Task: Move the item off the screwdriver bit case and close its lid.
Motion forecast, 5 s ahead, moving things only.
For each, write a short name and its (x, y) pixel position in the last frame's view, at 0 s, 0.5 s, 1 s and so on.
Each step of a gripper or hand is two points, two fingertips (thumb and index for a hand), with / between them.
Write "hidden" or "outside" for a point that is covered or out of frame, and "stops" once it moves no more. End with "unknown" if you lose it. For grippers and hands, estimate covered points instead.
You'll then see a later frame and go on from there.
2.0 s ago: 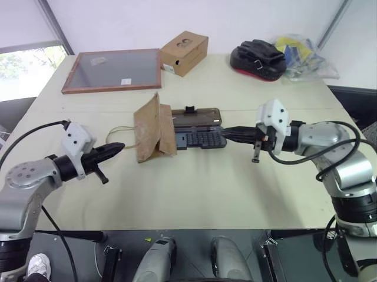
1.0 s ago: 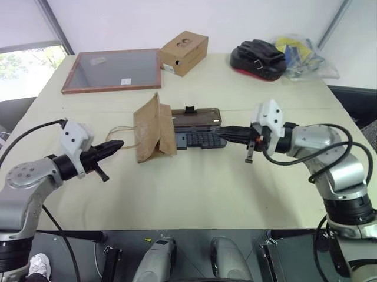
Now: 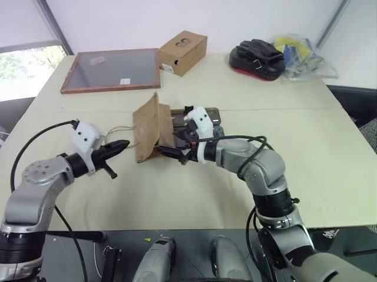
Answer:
brown paper bag: (152, 129) (147, 122) (145, 123) (146, 121) (146, 114) (157, 112) (205, 106) (253, 100) (272, 98) stops
left gripper: (130, 141)/(130, 143) (125, 146)/(125, 148) (128, 145)/(128, 146) (129, 143)/(129, 144) (128, 142)/(128, 144) (130, 140)/(130, 142) (135, 138)/(135, 140) (141, 135)/(141, 137) (144, 134)/(144, 136) (149, 128)/(149, 130) (152, 125)/(152, 127)
right gripper: (155, 147)/(171, 133) (158, 148)/(158, 135) (157, 148)/(156, 139) (157, 143)/(155, 136) (164, 135)/(165, 131) (178, 130)/(180, 125) (227, 124)/(233, 115) (277, 118)/(285, 105) (266, 105)/(267, 98) (218, 107)/(219, 104) (199, 111)/(200, 108)

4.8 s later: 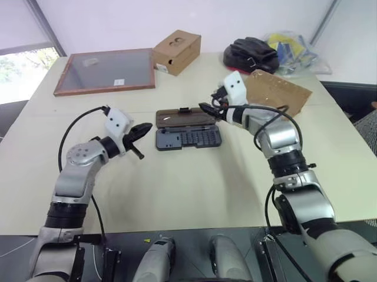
brown paper bag: (272, 98) (272, 98) (272, 98) (271, 98) (270, 97) (269, 97) (269, 97) (267, 97) (266, 96) stops
screwdriver bit case: (187, 129) (187, 129) (186, 129) (186, 137) (182, 138) (180, 139) (180, 139) (178, 139) (177, 140) (176, 140) (168, 142)
right gripper: (199, 105)/(200, 103) (200, 120)/(200, 114) (202, 120)/(203, 116) (202, 121)/(204, 119) (203, 125)/(204, 123) (201, 119)/(203, 117) (199, 106)/(200, 104) (191, 120)/(195, 113) (192, 130)/(200, 118) (200, 126)/(201, 122) (195, 124)/(196, 122)

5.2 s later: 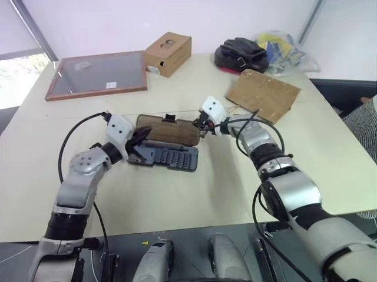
brown paper bag: (263, 96) (265, 97) (265, 97) (265, 97) (266, 97) (267, 97) (269, 98) stops
screwdriver bit case: (165, 143) (158, 159) (158, 158) (159, 160) (161, 160) (163, 159) (164, 159) (165, 157) (165, 157) (159, 147) (156, 146)
left gripper: (151, 127)/(151, 129) (148, 120)/(148, 122) (148, 120)/(148, 122) (147, 130)/(147, 132) (138, 160)/(138, 162) (141, 162)/(141, 164) (142, 162)/(142, 163) (142, 162)/(142, 163) (142, 162)/(142, 163) (135, 120)/(135, 122) (119, 91)/(119, 93)
right gripper: (193, 123)/(194, 122) (180, 130)/(181, 127) (182, 132)/(184, 129) (182, 141)/(189, 133) (183, 118)/(193, 110) (180, 120)/(189, 113) (185, 140)/(192, 133) (192, 141)/(195, 137) (193, 143)/(195, 140) (187, 125)/(187, 123) (184, 126)/(184, 124)

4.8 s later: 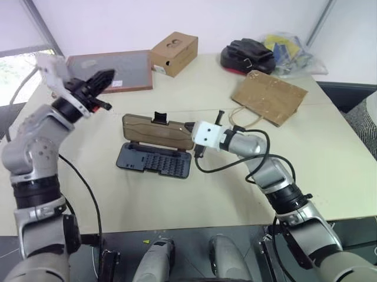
screwdriver bit case: (156, 146) (155, 147) (155, 156) (157, 159) (156, 170) (157, 170) (158, 169) (159, 167) (161, 164) (159, 165) (157, 165)
left gripper: (114, 70)/(114, 72) (125, 122)/(125, 123) (135, 125)/(131, 130) (138, 127)/(134, 134) (125, 150)/(125, 152) (141, 149)/(141, 150) (157, 147)/(157, 149) (168, 145)/(168, 147) (171, 144)/(171, 146) (156, 121)/(156, 123) (141, 117)/(141, 119)
right gripper: (184, 125)/(185, 123) (183, 126)/(184, 125) (178, 140)/(179, 130) (187, 153)/(191, 123) (216, 159)/(226, 134) (194, 173)/(201, 157) (173, 188)/(176, 181) (157, 185)/(158, 183) (163, 172)/(164, 170) (185, 174)/(186, 172) (202, 169)/(203, 167)
human hand: outside outside outside outside (371, 113)/(362, 119) (363, 117)/(355, 118) (356, 120)/(349, 118) (351, 122)/(345, 117) (365, 126)/(359, 124) (371, 126)/(367, 124) (368, 125)/(363, 121)

